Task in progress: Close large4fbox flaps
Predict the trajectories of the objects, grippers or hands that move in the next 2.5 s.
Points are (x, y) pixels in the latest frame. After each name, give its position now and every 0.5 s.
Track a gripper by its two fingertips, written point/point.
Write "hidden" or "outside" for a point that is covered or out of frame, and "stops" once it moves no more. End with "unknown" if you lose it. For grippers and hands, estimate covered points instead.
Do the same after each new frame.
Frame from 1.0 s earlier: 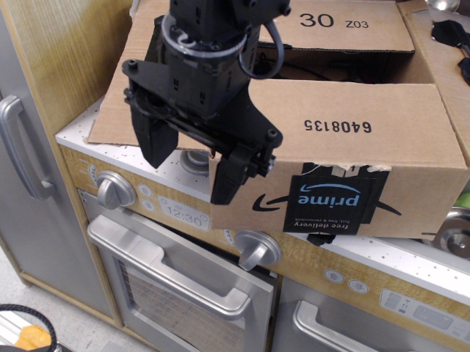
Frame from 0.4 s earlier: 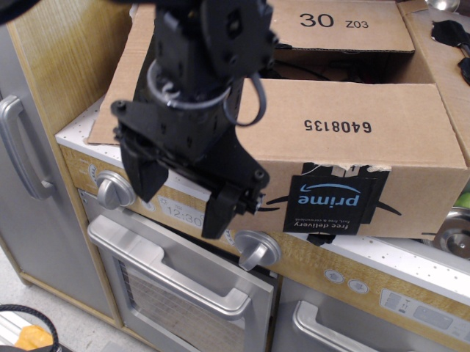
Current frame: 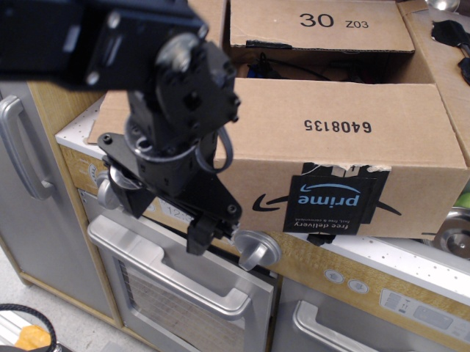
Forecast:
cardboard box flap with black tape: (166, 67) (166, 67) (166, 66) (169, 55) (189, 37) (224, 38)
black robot gripper: (137, 216)/(195, 253) (115, 201)/(168, 236) (94, 186)/(141, 219) (95, 158)/(143, 190) (138, 119)/(195, 153) (202, 98)/(261, 141)

